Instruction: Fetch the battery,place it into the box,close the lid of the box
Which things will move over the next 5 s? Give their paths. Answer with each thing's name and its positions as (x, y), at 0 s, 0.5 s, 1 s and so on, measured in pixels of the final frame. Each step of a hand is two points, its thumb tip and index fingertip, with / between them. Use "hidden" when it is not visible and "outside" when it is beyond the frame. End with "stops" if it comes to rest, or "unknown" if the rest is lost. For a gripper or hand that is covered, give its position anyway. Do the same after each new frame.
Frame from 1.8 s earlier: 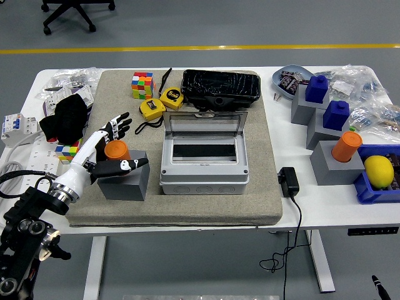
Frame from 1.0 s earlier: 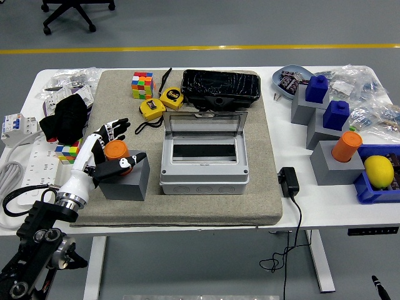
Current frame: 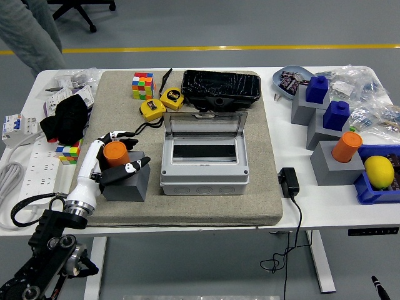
orange cylindrical battery: (118, 159) (120, 161) (116, 159) (113, 150) (139, 136) (180, 153) (203, 155) (204, 144) (203, 144) (201, 145) (193, 149)
left robot hand: (149, 159)/(134, 134) (154, 157)/(136, 151) (150, 151)/(130, 153) (149, 142)/(127, 144) (180, 143)/(158, 129) (218, 170)/(200, 152) (240, 177)/(224, 156) (242, 164)/(225, 142) (243, 163)/(224, 141) (241, 163)/(224, 142) (241, 162)/(227, 139)
human hand on the left: outside (61, 53)/(65, 58) (119, 9)/(117, 16) (152, 22)/(152, 26) (144, 34)/(145, 39) (144, 40)/(143, 44) (144, 43)/(142, 47) stops
human hand on the right: outside (149, 16)/(152, 23) (191, 74)/(193, 81) (200, 111)/(198, 125) stops

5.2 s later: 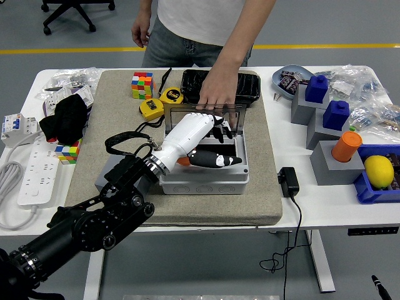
orange cylindrical battery: (186, 154) (184, 154) (185, 155) (185, 156) (185, 156) (204, 154) (208, 154) stops
left robot hand: (241, 160)/(231, 137) (242, 159)/(234, 135) (248, 161)/(241, 145) (231, 124)/(244, 122) (131, 60)/(169, 54) (136, 65)/(143, 52) (160, 95)/(146, 77) (181, 111)/(164, 97) (201, 117)/(186, 101) (203, 122)/(186, 106) (216, 124)/(199, 96)
human hand on the left: (146, 44)/(143, 47) (146, 44)/(143, 47) (146, 44)/(144, 47) (149, 41)/(148, 46) (156, 32)/(154, 37) (155, 34)/(154, 39) (150, 38)/(149, 43) (146, 40)/(145, 45) (143, 43)/(142, 47) stops
human hand on the right: (199, 109)/(198, 126) (199, 109)/(198, 126) (199, 108)/(197, 124) (283, 113)/(287, 122) (184, 140)/(188, 155) (250, 145)/(253, 158) (214, 115)/(212, 127) (200, 111)/(198, 128) (199, 110)/(198, 128) (197, 106)/(198, 127) (197, 105)/(198, 126)

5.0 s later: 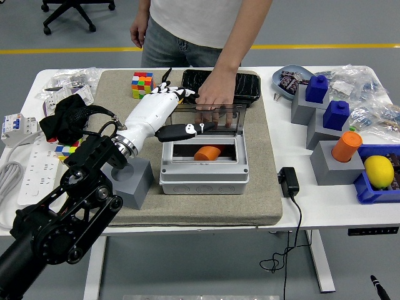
transparent hinged box lid: (204, 119) (205, 122) (205, 127) (206, 136) (204, 148) stops
left robot hand: (216, 124)/(199, 96) (213, 126)/(198, 103) (221, 141)/(206, 114) (228, 159)/(215, 129) (233, 171)/(221, 142) (188, 104)/(181, 81) (114, 82)/(129, 70) (41, 78)/(86, 80) (33, 82)/(71, 100) (43, 83)/(77, 102) (60, 86)/(88, 105)
right robot hand: (373, 276)/(398, 299) (373, 276)/(398, 299) (373, 277)/(398, 299) (374, 278)/(399, 299) (374, 277)/(399, 299) (373, 277)/(398, 299) (374, 277)/(399, 299) (381, 284)/(399, 299) (395, 298)/(399, 299) outside outside
human hand on the left: (141, 43)/(141, 47) (141, 43)/(141, 47) (141, 43)/(141, 47) (138, 39)/(138, 44) (124, 22)/(124, 27) outside (7, 58)/(1, 64) outside outside outside outside
human hand on the right: (197, 105)/(198, 126) (197, 106)/(199, 124) (196, 105)/(199, 124) (196, 105)/(199, 125) (195, 105)/(198, 127) (151, 71)/(161, 76) outside outside outside outside outside

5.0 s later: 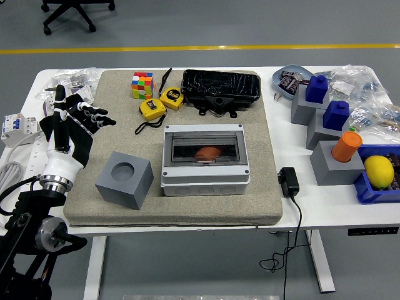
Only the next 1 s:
left robot hand: (60, 86)/(88, 105) (73, 86)/(104, 107) (78, 88)/(108, 98)

